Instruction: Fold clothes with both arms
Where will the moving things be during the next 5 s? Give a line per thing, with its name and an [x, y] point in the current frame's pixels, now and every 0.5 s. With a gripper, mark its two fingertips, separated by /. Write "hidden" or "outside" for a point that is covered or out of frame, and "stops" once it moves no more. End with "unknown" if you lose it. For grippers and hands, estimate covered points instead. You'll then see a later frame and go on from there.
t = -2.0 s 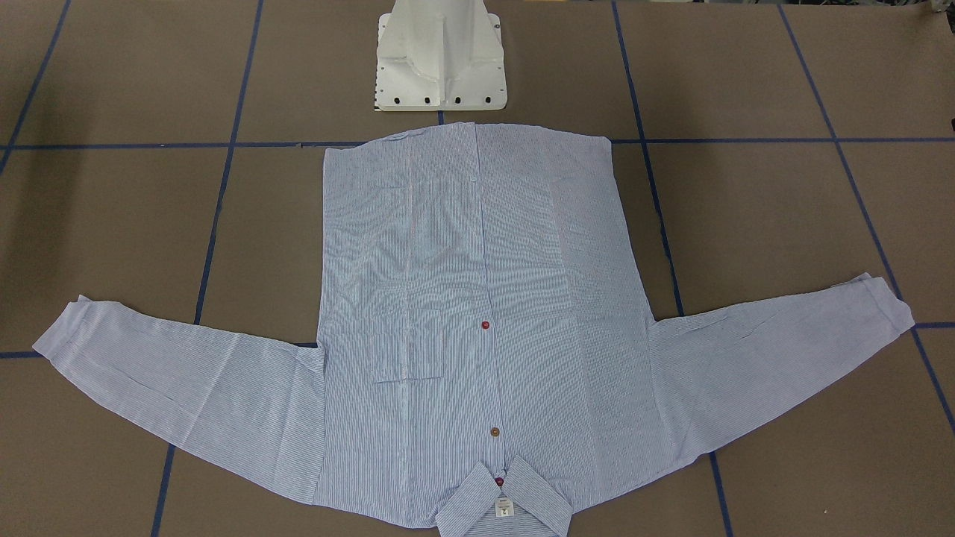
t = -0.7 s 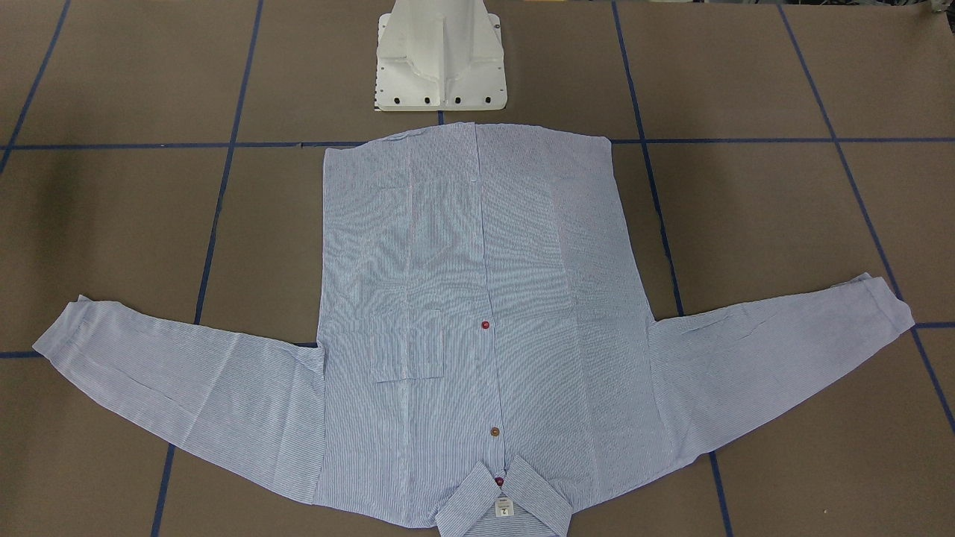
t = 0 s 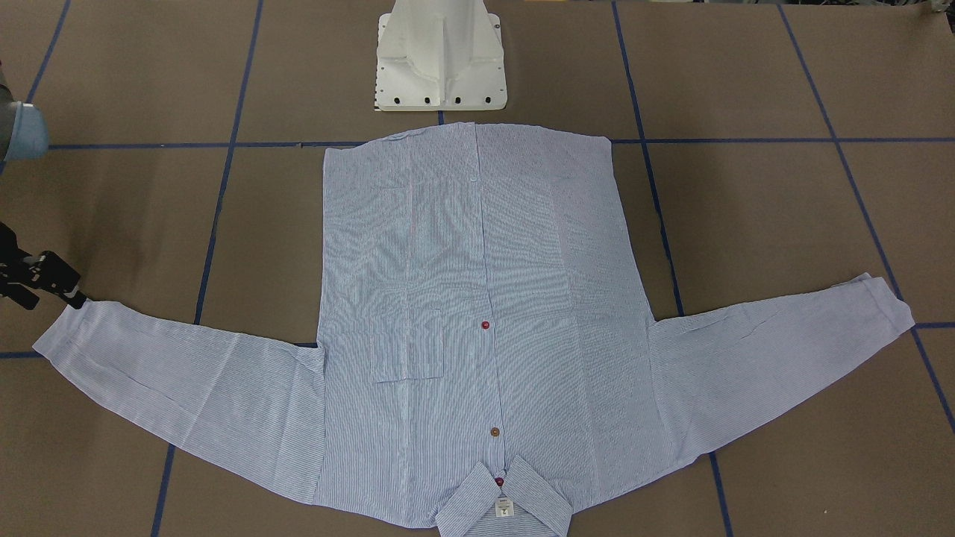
light blue striped shirt: [479, 343] [479, 343] [479, 343] [479, 343] [480, 343] [485, 343] [497, 343] [511, 342] [522, 341] stops
robot's right gripper: [80, 304]/[33, 305] [90, 312]/[60, 312] [92, 311]/[62, 310] [97, 308]/[68, 308] [91, 309]/[88, 309] [119, 319]/[118, 319] [251, 339]/[249, 339] [394, 343]/[391, 343] [497, 337]/[495, 338] [531, 321]/[529, 321] [573, 316]/[538, 318]

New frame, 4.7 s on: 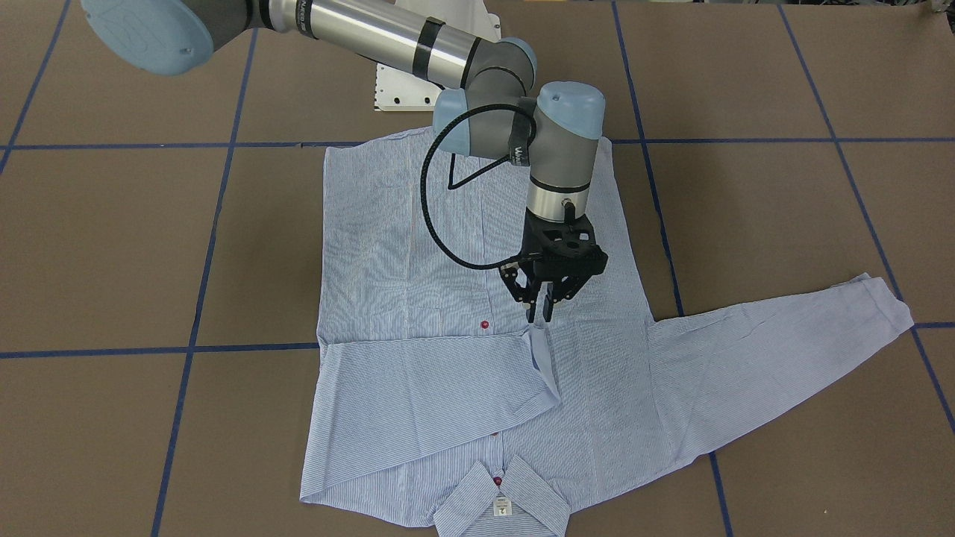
robot's left gripper: outside outside outside outside outside outside outside/[924, 276] [929, 278]/[887, 268] [907, 280]/[865, 270] [893, 280]/[854, 270] [887, 282]/[856, 275]
robot's right gripper: [542, 320]/[534, 320] [585, 312]/[535, 314] [582, 320]/[524, 323] [515, 342]/[451, 346] [367, 340]/[297, 352] [224, 321]/[150, 340] [189, 301]/[115, 318] stops

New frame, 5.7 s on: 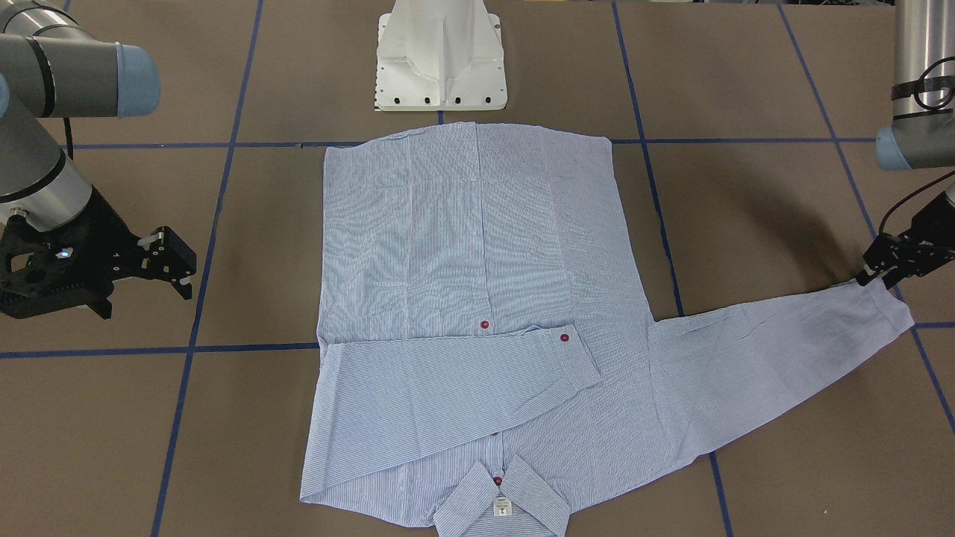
light blue striped shirt: [527, 340] [527, 340] [527, 340] [524, 340] [516, 339] [496, 335] [486, 333] [483, 332] stops
robot's left gripper: [883, 287]/[858, 282] [871, 288]/[866, 288] [859, 284]/[859, 283] [837, 287]/[837, 286] [777, 298]/[777, 298] [633, 291]/[633, 291] [515, 287]/[515, 287] [472, 278]/[472, 278] [433, 269]/[432, 269] [410, 255]/[388, 254] [448, 246]/[398, 240]
robot's right gripper: [188, 295]/[114, 313] [188, 295]/[114, 313] [190, 295]/[116, 313] [189, 295]/[115, 313] [189, 295]/[115, 313] [189, 296]/[115, 313] [189, 296]/[115, 313] [189, 296]/[115, 313] [189, 296]/[115, 313] [191, 296]/[117, 313] [218, 286]/[148, 299]

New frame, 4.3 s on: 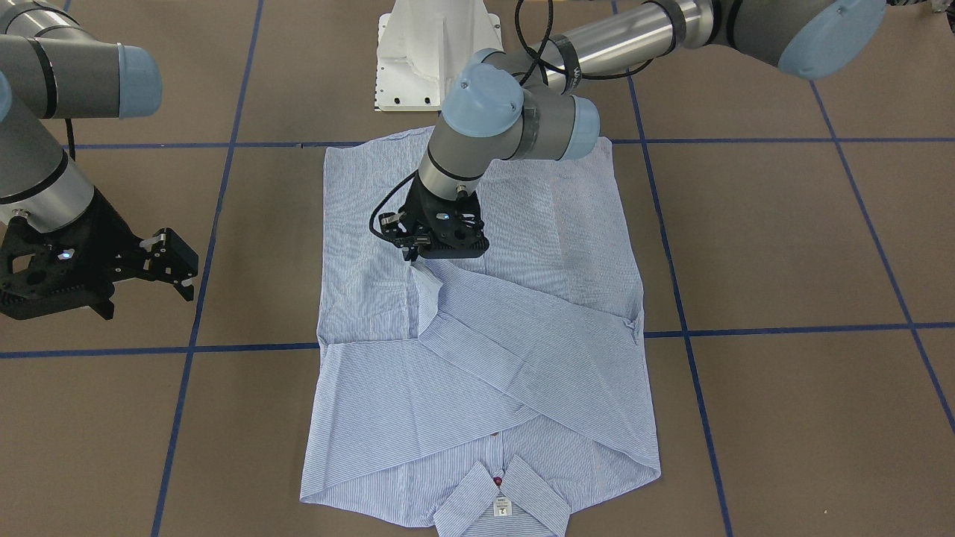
robot's left gripper: [411, 258]/[410, 258] [420, 252]/[379, 250] [493, 229]/[442, 220] [573, 197]/[525, 185] [643, 176]/[598, 164] [630, 161]/[589, 153] [619, 155]/[591, 149] [617, 152]/[593, 147] [614, 149]/[591, 145] [605, 148]/[599, 147] [601, 147]/[600, 147]
robot's right gripper: [190, 296]/[116, 314] [195, 295]/[122, 312] [267, 259]/[202, 265] [313, 172]/[258, 172] [319, 129]/[269, 128] stops

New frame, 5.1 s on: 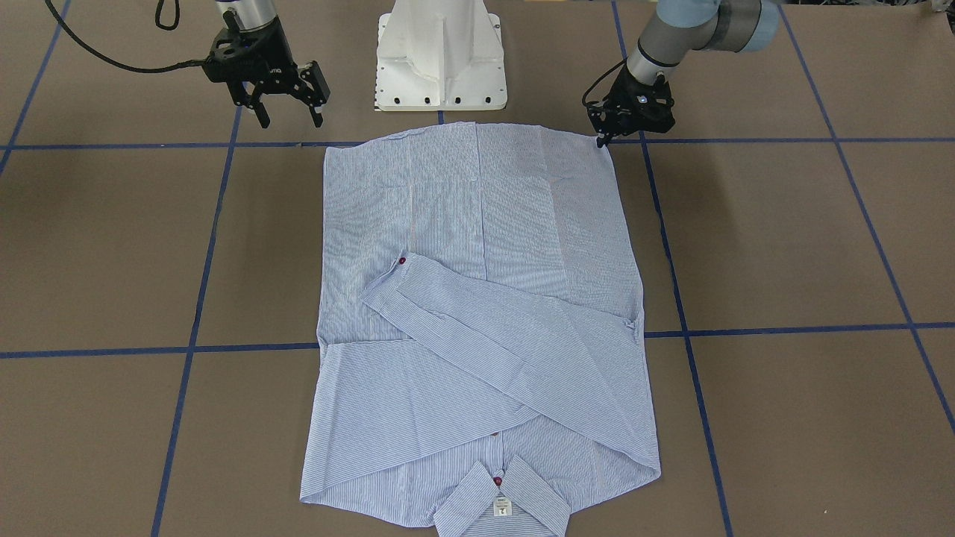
light blue striped shirt: [479, 330] [479, 329] [479, 328] [479, 328] [479, 328] [479, 328] [479, 328] [479, 325] [463, 273] [449, 230] [448, 238]
robot's left gripper: [600, 146]/[600, 146] [595, 141]/[594, 141] [587, 131]/[587, 131] [587, 130]/[586, 130] [587, 130]/[586, 130] [587, 130]/[586, 130] [587, 130]/[586, 130] [584, 126]/[584, 126] [576, 88]/[576, 88] [571, 22]/[570, 22] [574, 23]/[574, 23]
robot's right gripper: [319, 127]/[270, 128] [315, 142]/[272, 143] [330, 156]/[298, 157] [338, 156]/[314, 157] [337, 156]/[317, 157] [339, 155]/[321, 156] [339, 154]/[332, 154] [338, 146]/[337, 146] [321, 93]/[320, 93] [295, 31]/[294, 31] [286, 36]/[285, 36]

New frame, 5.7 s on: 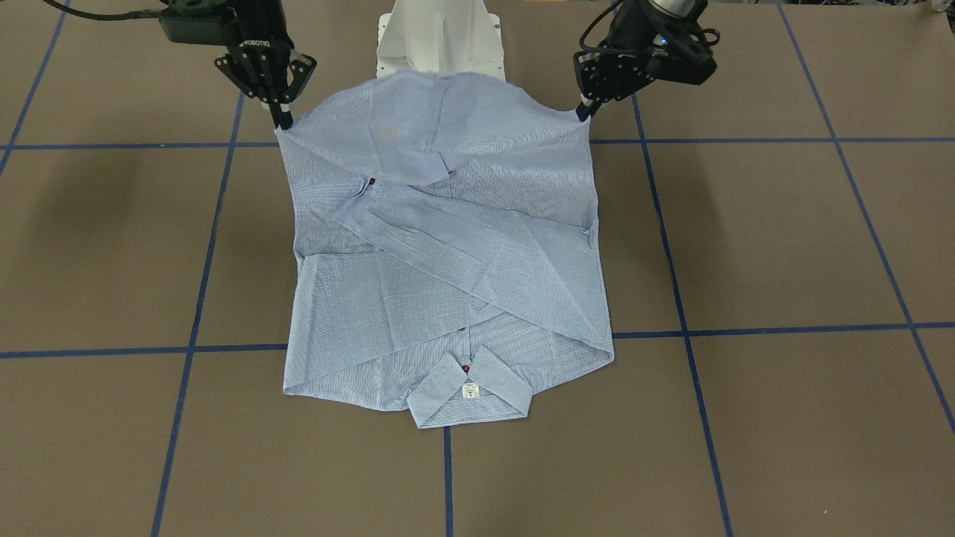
light blue striped shirt: [448, 249] [449, 287] [449, 297] stops
robot's left gripper: [581, 120]/[580, 120] [600, 198]/[600, 198] [602, 285]/[601, 285] [604, 313]/[603, 313] [610, 319]/[609, 319] [630, 325]/[617, 325] [668, 308]/[620, 296] [657, 247]/[611, 232] [618, 221]/[576, 208] [611, 216]/[570, 202] [607, 214]/[567, 200]
robot's right gripper: [287, 129]/[286, 129] [280, 212]/[279, 212] [286, 286]/[284, 286] [275, 317]/[274, 317] [265, 326]/[264, 326] [270, 332]/[267, 332] [282, 333]/[234, 331] [278, 332]/[215, 333] stops

